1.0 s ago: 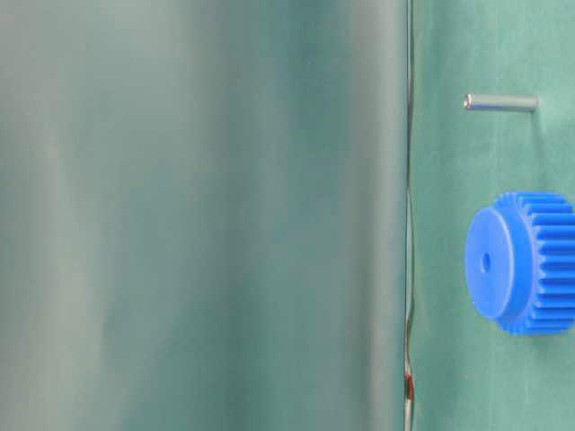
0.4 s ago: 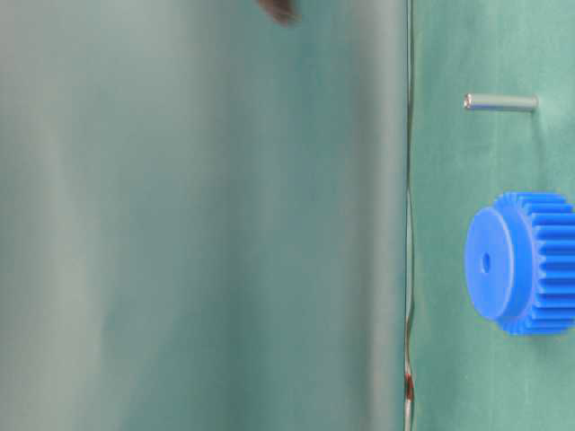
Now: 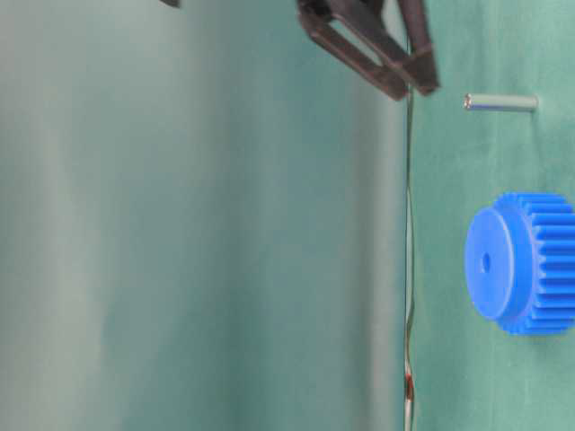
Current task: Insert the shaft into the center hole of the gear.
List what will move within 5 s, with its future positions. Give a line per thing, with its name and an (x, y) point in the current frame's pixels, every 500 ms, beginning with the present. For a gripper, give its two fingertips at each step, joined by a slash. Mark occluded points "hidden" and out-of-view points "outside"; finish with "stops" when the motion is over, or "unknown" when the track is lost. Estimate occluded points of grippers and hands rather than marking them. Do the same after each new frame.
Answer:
silver metal shaft: (501, 102) (501, 102) (501, 102) (471, 100) (413, 152) (430, 199) (448, 245) (455, 264) (439, 266) (455, 265) (477, 263)
black robot gripper: (432, 91)/(402, 97) (484, 105)/(451, 105) (480, 108)/(471, 108) (443, 105)/(434, 106) (384, 157)/(376, 158) (402, 206)/(394, 206) (420, 255)/(411, 254) (427, 275)/(419, 274) (412, 276)/(403, 275) (428, 274)/(420, 273) (450, 272)/(442, 270)

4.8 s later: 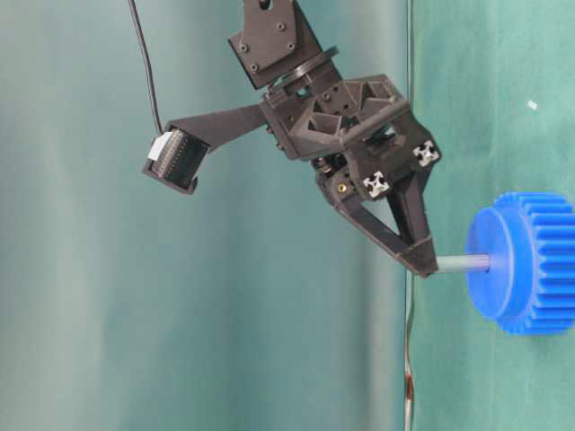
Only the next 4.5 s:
silver metal shaft: (460, 264) (506, 262) stops
black robot gripper: (433, 274)/(425, 272) (480, 268)/(472, 268) (480, 269)/(472, 268) (485, 270)/(476, 269) (429, 271)/(418, 268) (339, 188)/(326, 188) (288, 87)/(276, 96) (264, 22)/(256, 38) stops

